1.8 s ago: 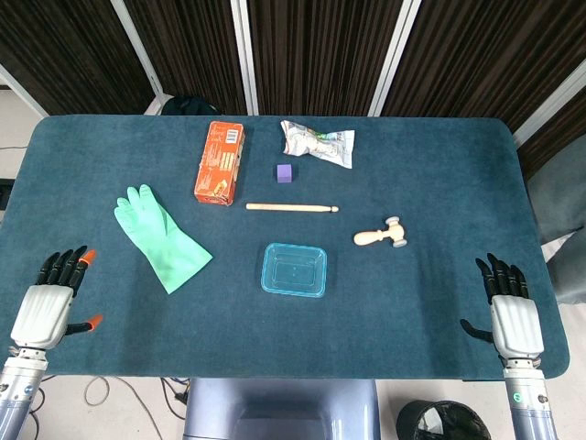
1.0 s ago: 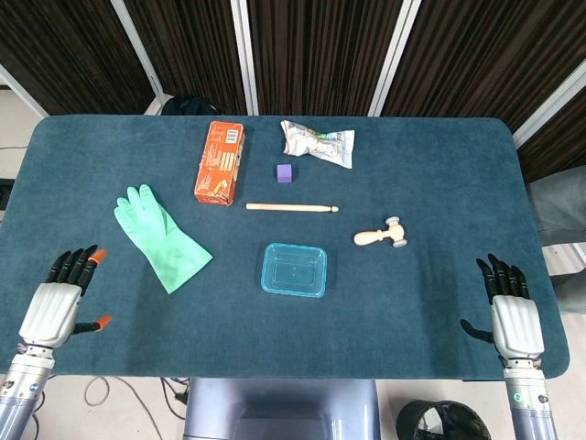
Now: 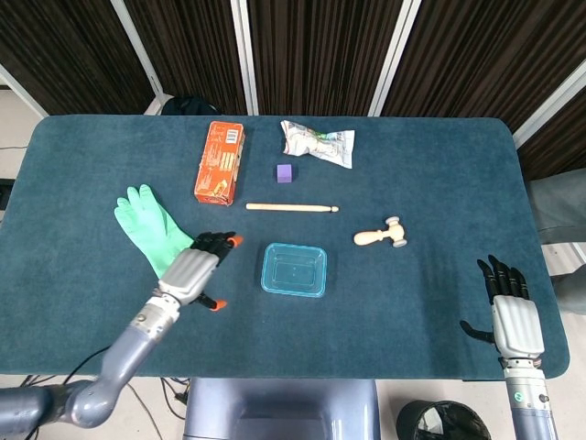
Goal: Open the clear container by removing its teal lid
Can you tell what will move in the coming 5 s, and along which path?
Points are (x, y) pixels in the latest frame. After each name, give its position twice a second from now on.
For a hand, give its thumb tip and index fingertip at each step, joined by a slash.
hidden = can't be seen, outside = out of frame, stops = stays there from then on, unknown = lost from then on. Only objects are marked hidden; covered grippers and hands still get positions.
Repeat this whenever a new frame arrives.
teal lid: (294, 269) (294, 269) (294, 269) (294, 269) (298, 271) (298, 273) (290, 274) (296, 281) (300, 284) (304, 286) (305, 287)
clear plastic container: (294, 270) (294, 270) (294, 270) (294, 270) (298, 272) (298, 273) (290, 274) (296, 281) (300, 284) (304, 286) (305, 287)
left robot hand: (225, 303)/(241, 239) (262, 298)/(276, 236) (277, 299)/(289, 237) (287, 299)/(297, 238) (293, 300)/(303, 239) (291, 300)/(306, 240) (277, 299)/(300, 241) (283, 306)/(307, 249) (288, 309)/(311, 252) (293, 311)/(315, 254) (294, 312)/(317, 255)
right robot hand: (461, 322)/(479, 260) (460, 322)/(478, 260) (459, 322)/(477, 261) (459, 323)/(477, 261) (459, 323)/(477, 261) (454, 323)/(470, 261) (433, 321)/(443, 258) (391, 320)/(396, 258) (368, 325)/(371, 264) (347, 329)/(349, 268) (336, 322)/(340, 260)

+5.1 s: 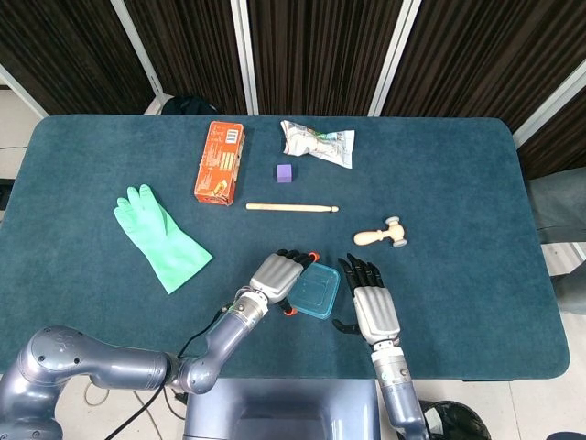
right robot hand: (333, 320)/(339, 258) (328, 321)/(335, 259) (326, 321)/(335, 261) (325, 321)/(334, 260) (324, 320)/(335, 258) (321, 318)/(335, 255) (320, 316)/(335, 252) (318, 314)/(334, 250) (319, 314)/(335, 250) (317, 313)/(334, 249) (314, 308)/(333, 243)

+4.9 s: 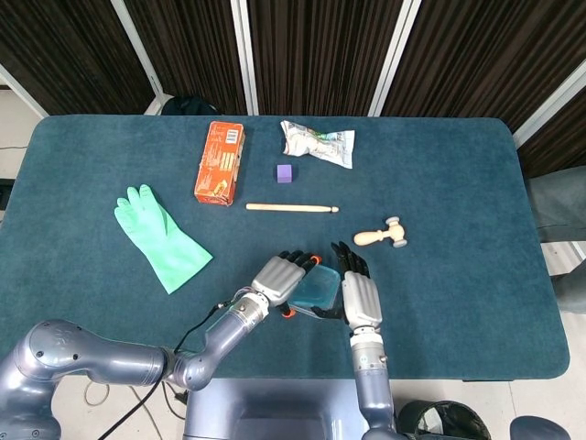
teal lid: (308, 285) (318, 287) (328, 286) (330, 281) (326, 278) (325, 276) (326, 272) (333, 254) (346, 234) (390, 234) (427, 246)
clear plastic container: (307, 289) (317, 295) (325, 295) (325, 291) (325, 291) (326, 296) (325, 301) (324, 313) stops
left robot hand: (293, 314)/(320, 258) (297, 319)/(325, 264) (298, 313)/(326, 257) (295, 305)/(324, 248) (294, 302)/(323, 244) (292, 302)/(321, 243) (287, 300)/(315, 242) (283, 300)/(312, 240) (281, 294)/(308, 235) (269, 283)/(290, 221) (247, 277)/(264, 210)
right robot hand: (312, 308)/(331, 244) (319, 307)/(337, 242) (320, 304)/(337, 245) (325, 295)/(330, 261) (329, 288)/(326, 273) (331, 281)/(327, 273) (332, 272)/(329, 264) (337, 256)/(334, 247) (352, 232)/(350, 223) (397, 229)/(395, 221) (433, 240)/(431, 232)

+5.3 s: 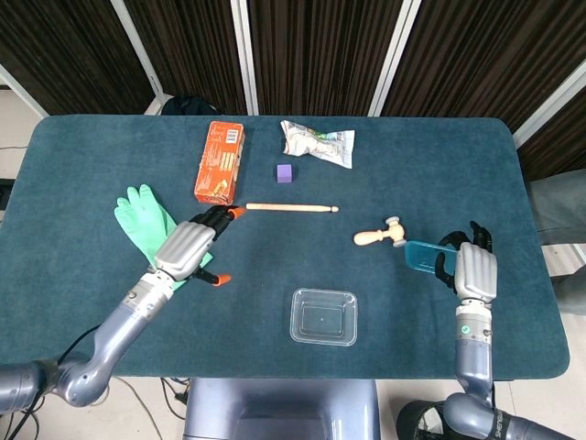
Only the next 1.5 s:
teal lid: (437, 259) (451, 255) stops
left robot hand: (230, 278)/(244, 210) (200, 289)/(209, 221) (158, 314)/(164, 246) (122, 333)/(126, 267)
right robot hand: (441, 253)/(439, 245) (442, 273)/(453, 233) (451, 305)/(470, 245) (466, 325)/(480, 264)

